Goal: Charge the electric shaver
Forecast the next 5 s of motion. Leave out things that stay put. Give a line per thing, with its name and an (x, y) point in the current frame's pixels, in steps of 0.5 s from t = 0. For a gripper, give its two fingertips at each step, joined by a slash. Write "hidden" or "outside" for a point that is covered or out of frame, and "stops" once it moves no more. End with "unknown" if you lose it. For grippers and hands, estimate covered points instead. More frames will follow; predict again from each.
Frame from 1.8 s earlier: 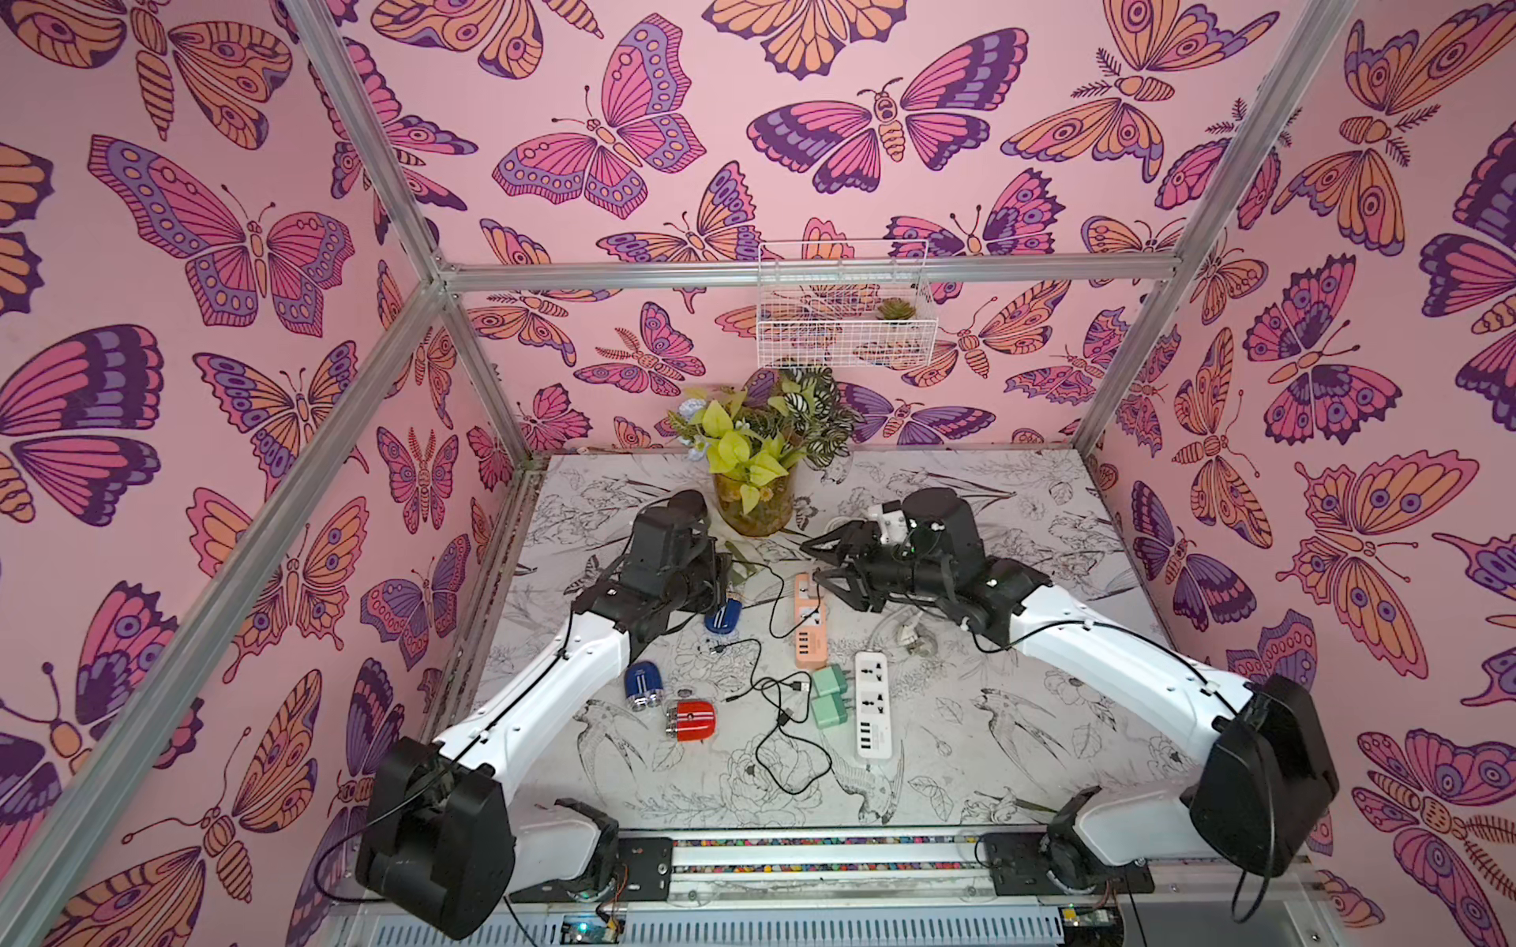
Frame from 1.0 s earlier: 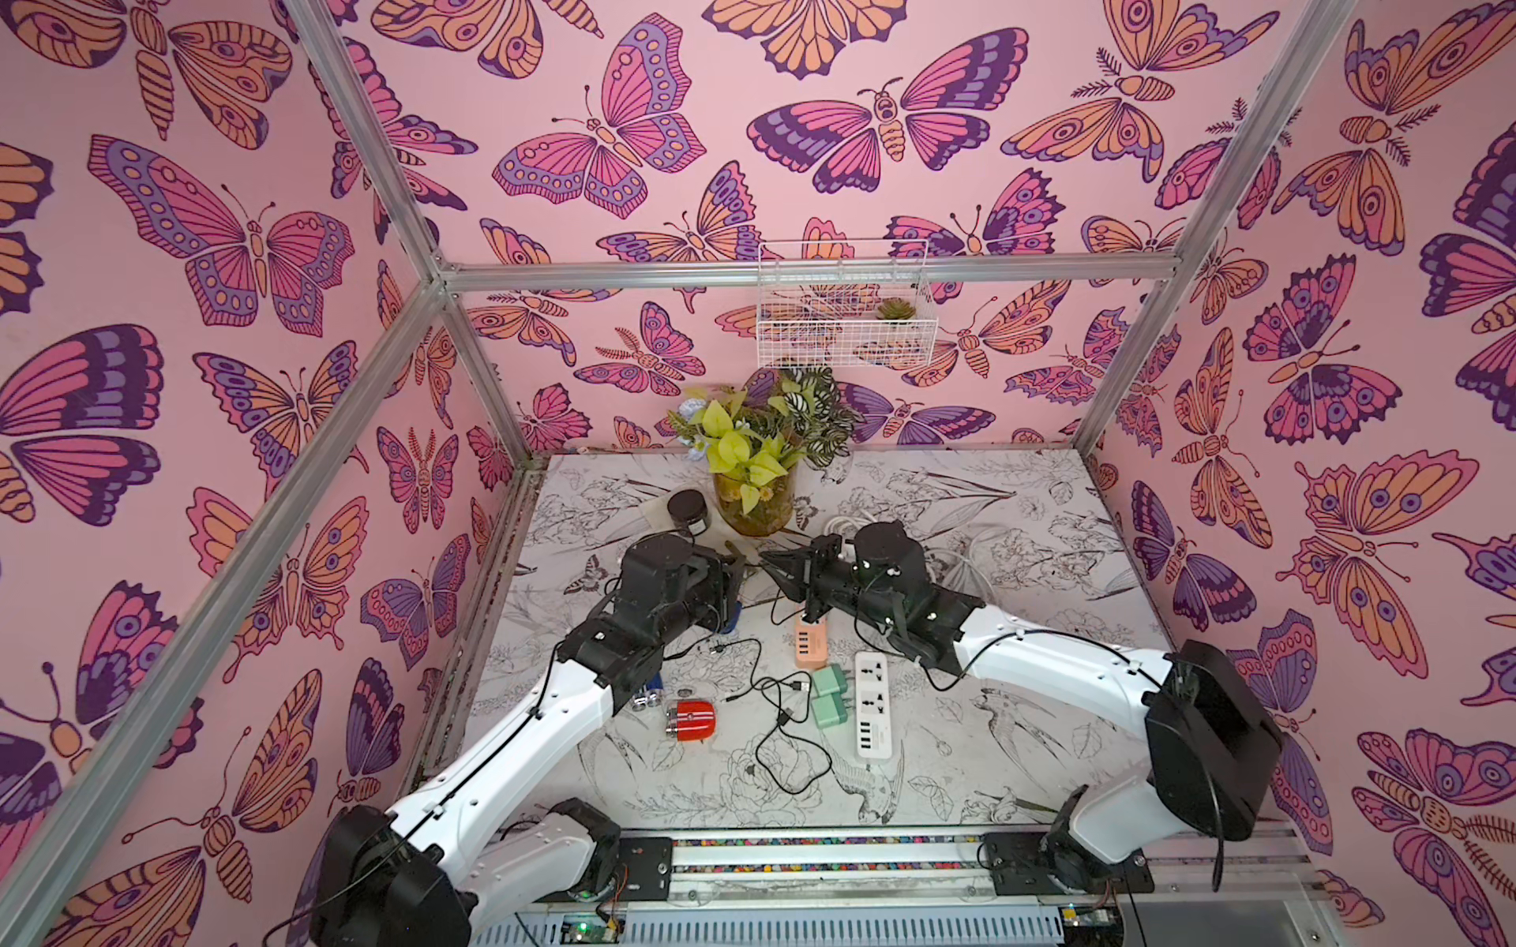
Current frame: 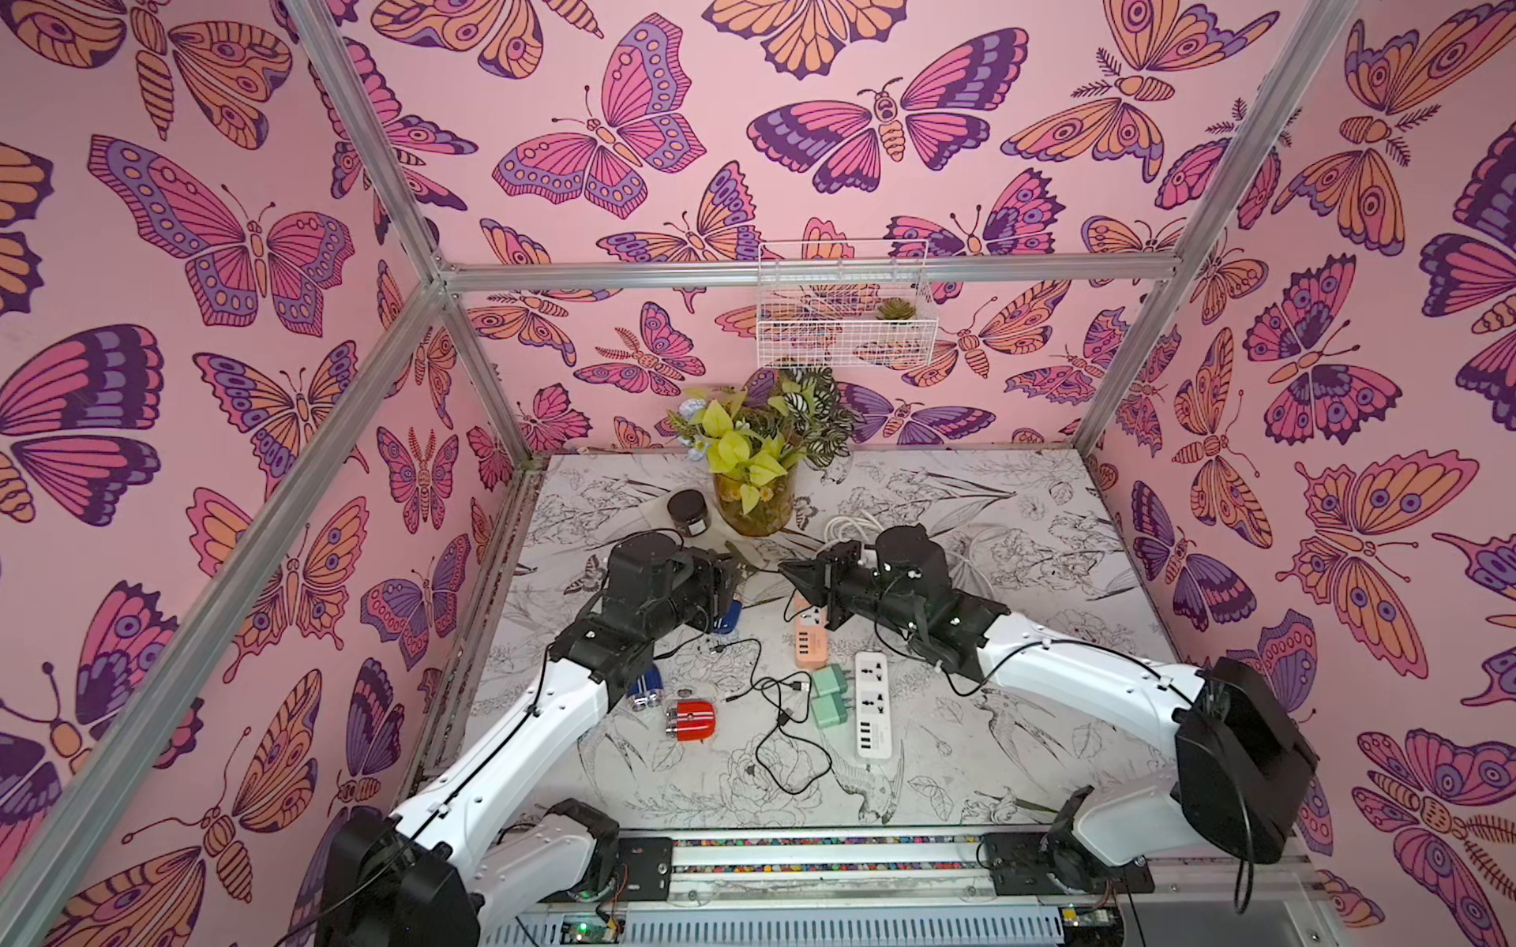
blue electric shaver: (723, 616) (723, 616) (723, 616) (723, 616) (723, 616) (723, 616) (723, 616) (722, 616) (718, 610) (711, 598) (705, 585)
black charging cable: (775, 601) (779, 599) (784, 599) (784, 599) (784, 599) (803, 600) (824, 605) (831, 608) (831, 610) (824, 615) (816, 619)
robot's left gripper: (739, 569)/(739, 555) (744, 568)/(744, 564) (746, 563)/(746, 562) (751, 561)/(751, 560) (753, 562)/(753, 561) (742, 572)/(746, 546) (697, 614)/(738, 605) (702, 608)/(743, 614) (708, 609)/(743, 615) (708, 617)/(741, 614) (694, 605)/(707, 570)
robot's right gripper: (782, 564)/(781, 565) (780, 567)/(780, 567) (776, 562)/(776, 582) (762, 564)/(762, 581) (758, 565)/(758, 570) (763, 569)/(763, 572) (809, 578)/(809, 580) (818, 582)/(819, 584) (819, 582)/(820, 584) (817, 583)/(818, 585) (774, 587)/(774, 589)

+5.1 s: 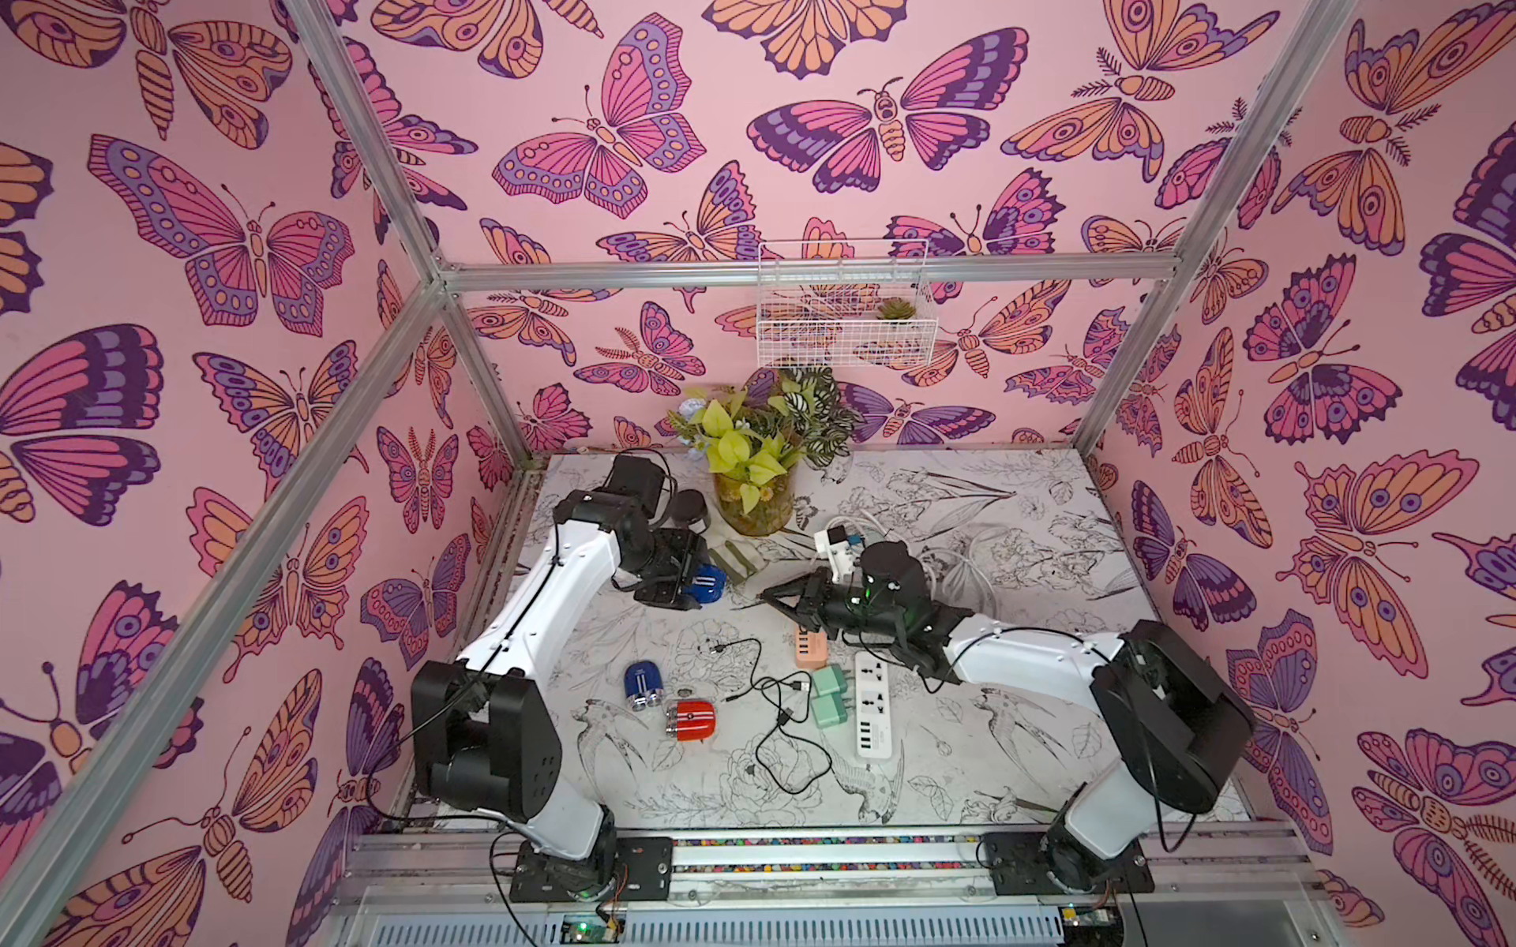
blue electric shaver: (704, 582) (711, 585) (711, 585) (711, 585) (711, 585) (711, 585) (711, 584) (711, 581) (713, 582) (685, 590) (656, 599)
black charging cable: (815, 620) (807, 613) (803, 611) (799, 611) (795, 610) (792, 608) (786, 607) (781, 604) (777, 606) (764, 607) (751, 609)
robot's left gripper: (700, 605)/(710, 569) (712, 610)/(715, 574) (712, 610)/(715, 574) (713, 608)/(716, 573) (713, 609)/(716, 573) (713, 609)/(716, 573) (716, 608)/(719, 572) (711, 604)/(714, 568) (717, 610)/(717, 574) (675, 604)/(677, 570) (651, 617)/(656, 587)
robot's right gripper: (764, 594)/(765, 595) (748, 573)/(749, 574) (739, 580)/(741, 582) (736, 582)/(737, 583) (733, 580)/(734, 581) (733, 581)/(735, 582) (733, 580)/(735, 581) (727, 576)/(728, 577) (725, 587)/(744, 600) (825, 547)/(842, 563) (866, 608)/(887, 617)

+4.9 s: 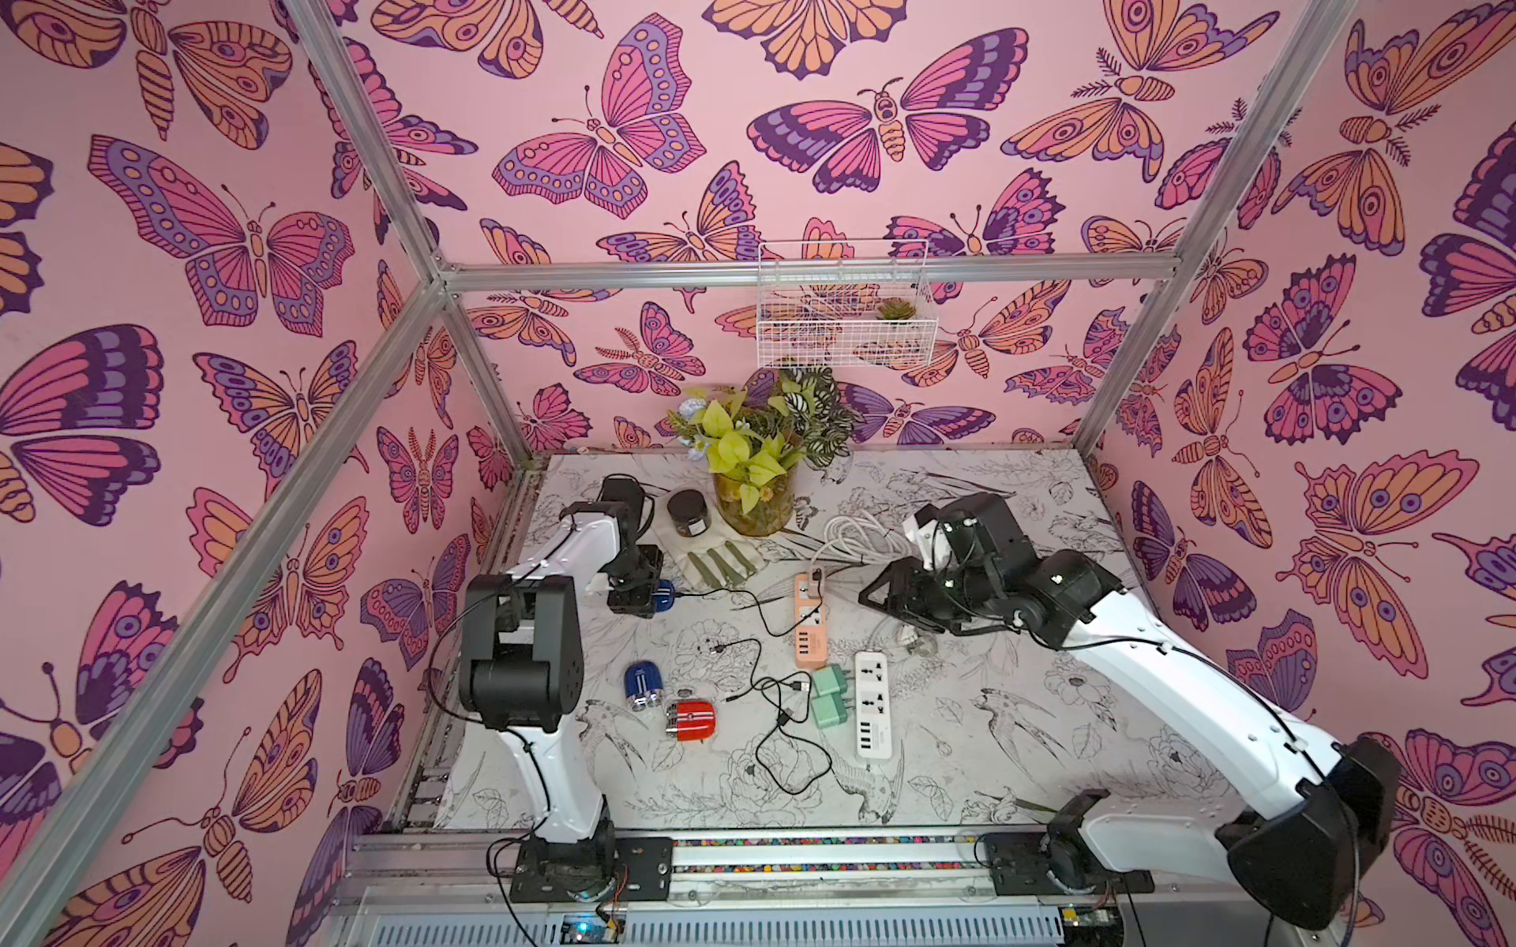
robot's left gripper: (652, 614)/(657, 584) (649, 626)/(655, 597) (645, 635)/(656, 595) (651, 618)/(663, 577) (694, 647)/(711, 614) (709, 689)/(718, 668) (728, 720)/(733, 704) (761, 711)/(764, 695) (775, 705)/(778, 682) (777, 693)/(778, 680) (776, 679)/(776, 678)
robot's right gripper: (861, 597)/(882, 606) (872, 628)/(893, 635) (870, 630)/(890, 637) (834, 659)/(851, 659) (804, 668)/(818, 667) (799, 672)/(810, 671) (808, 670)/(818, 669) (838, 677)/(849, 676) stops

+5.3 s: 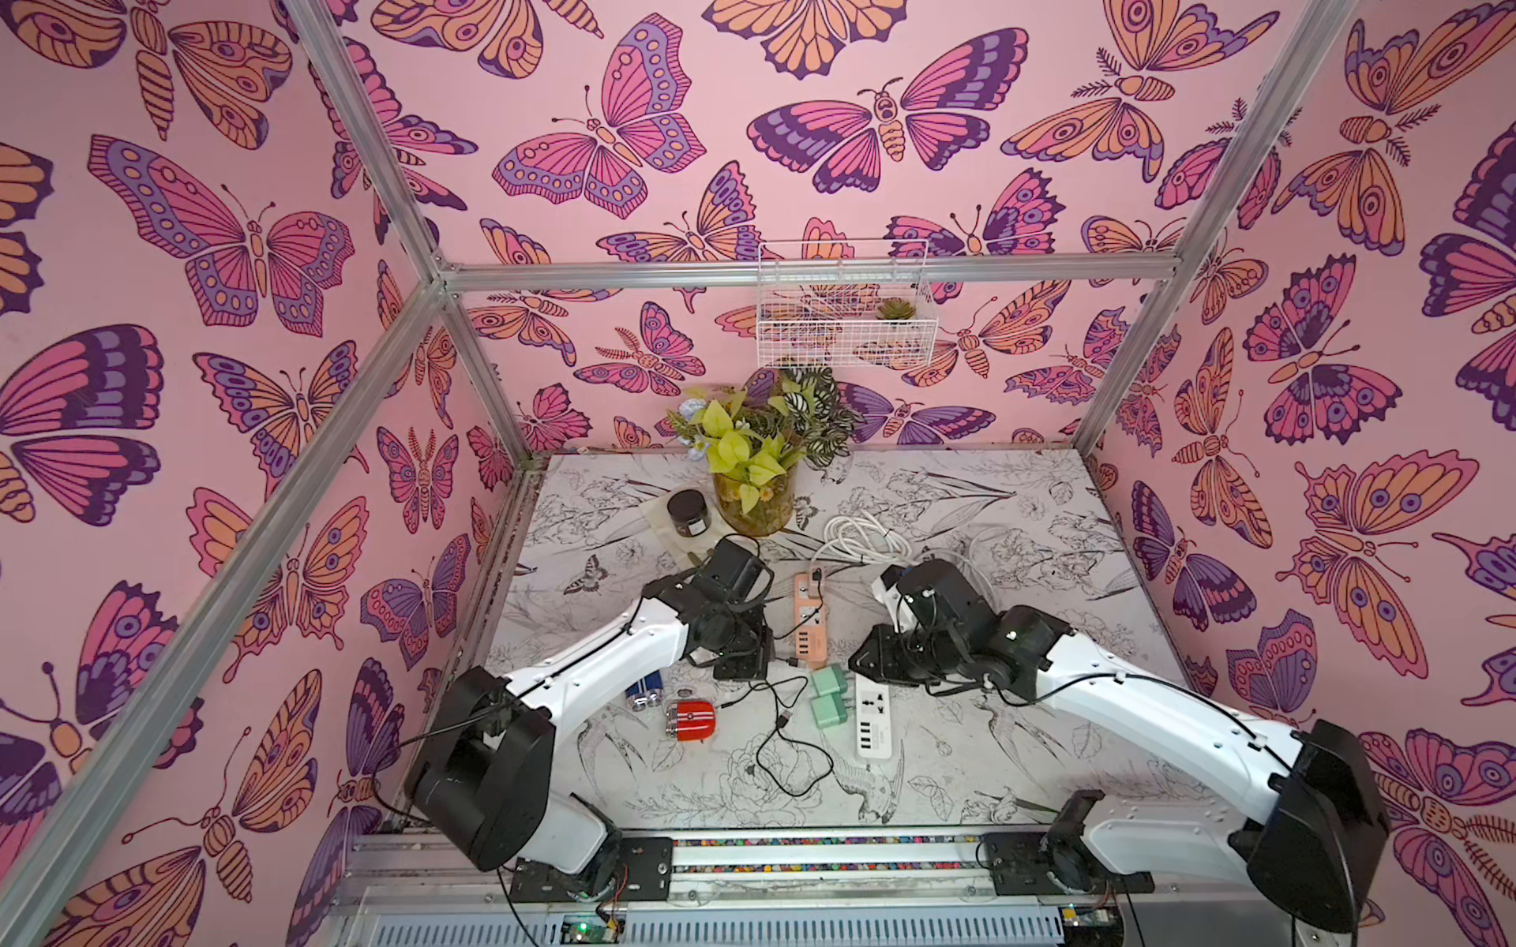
black USB cable: (758, 668) (720, 622) (711, 609) (711, 608) (711, 608) (717, 608) (723, 608) (721, 613) (714, 626) (694, 649) (688, 653)
robot's left gripper: (773, 658)/(773, 657) (760, 551)/(760, 550) (763, 531)/(763, 531) (765, 533)/(765, 532) (764, 531)/(764, 531) (770, 546)/(768, 525) (787, 546)/(786, 535) (789, 543)/(789, 539) (771, 558)/(771, 554) (751, 590)/(750, 587) (745, 593)/(745, 589)
robot's right gripper: (850, 663)/(859, 665) (841, 556)/(845, 580) (809, 547)/(806, 574) (802, 541)/(798, 560) (792, 530)/(792, 533) (796, 526)/(795, 530) (793, 537)/(793, 540) (791, 541)/(791, 545) (828, 563)/(832, 583) (842, 649)/(851, 672) (834, 656)/(845, 684)

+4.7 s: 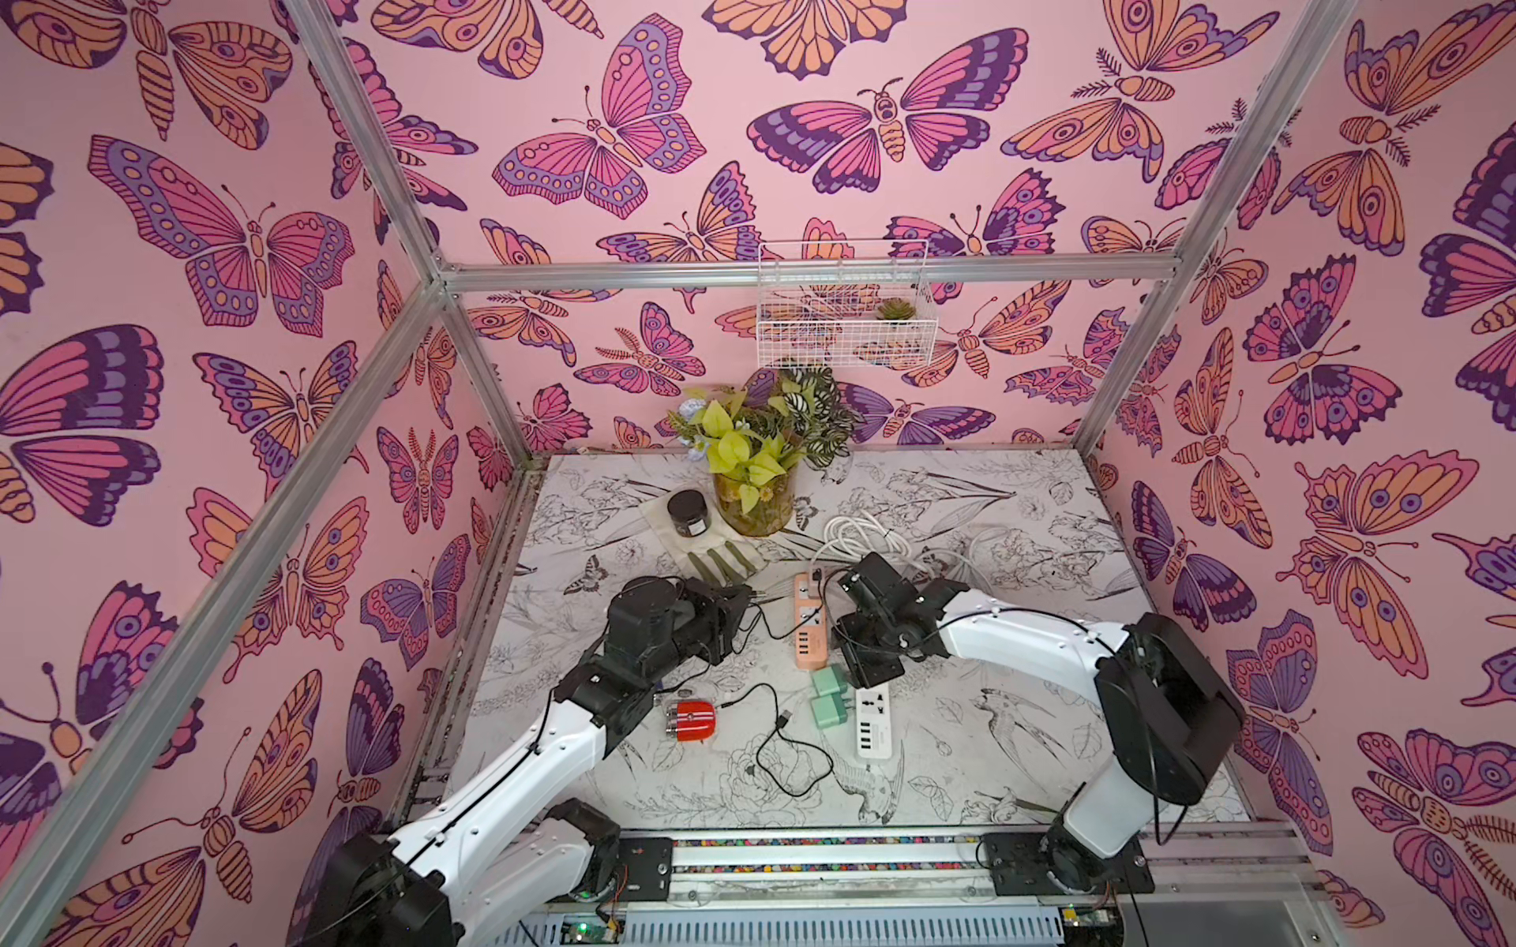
black USB cable: (689, 653) (687, 653) (687, 653) (687, 653) (702, 635) (725, 616) (734, 608) stops
green power adapter: (829, 679) (829, 679) (830, 678) (831, 677) (844, 613) (843, 552) (833, 535) stops
robot's left gripper: (749, 592)/(749, 588) (745, 593)/(745, 589) (744, 592)/(744, 588) (742, 592)/(742, 588) (753, 566)/(753, 562) (787, 553)/(787, 549) (795, 548)/(795, 545) stops
robot's right gripper: (834, 648)/(845, 676) (836, 661)/(848, 692) (829, 660)/(841, 692) (832, 668)/(842, 692) (847, 596)/(856, 623) (851, 531)/(849, 556) (844, 515)/(837, 538) (841, 516)/(834, 540) stops

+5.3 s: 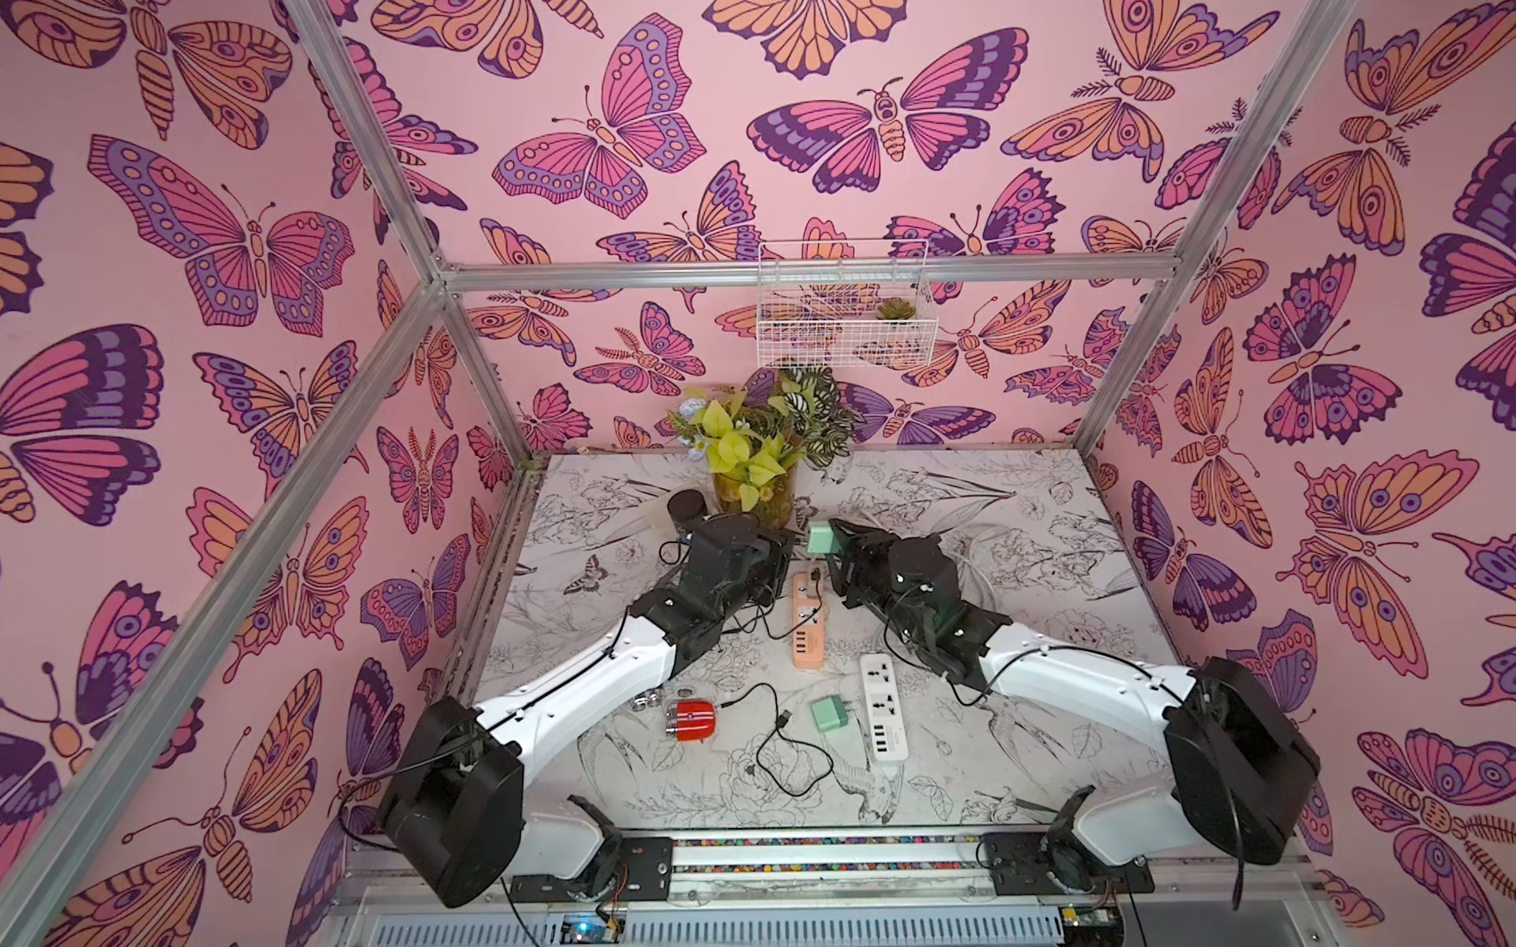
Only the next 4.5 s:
black USB cable: (732, 599) (730, 597) (739, 608) (748, 619) (757, 628) (763, 629) (772, 633) (797, 650) (827, 671) (857, 691)
green power adapter: (822, 540) (812, 535) (823, 546) (835, 557) (843, 566) (843, 566) (847, 569) (862, 582) hidden hidden
robot's left gripper: (793, 539)/(794, 536) (790, 537)/(791, 534) (794, 563)/(804, 538) (765, 564)/(796, 556) (814, 573)/(845, 578) (834, 567)/(846, 568) (838, 571)/(850, 572) (861, 606)/(877, 603) (880, 667)/(897, 663) (875, 666)/(892, 662)
robot's right gripper: (832, 521)/(826, 544) (822, 517)/(816, 539) (831, 518)/(827, 542) (859, 536)/(859, 562) (843, 550)/(843, 578) (844, 550)/(843, 578) (856, 553)/(856, 590) (931, 611)/(954, 642) (959, 655)/(988, 678) (973, 670)/(1003, 691)

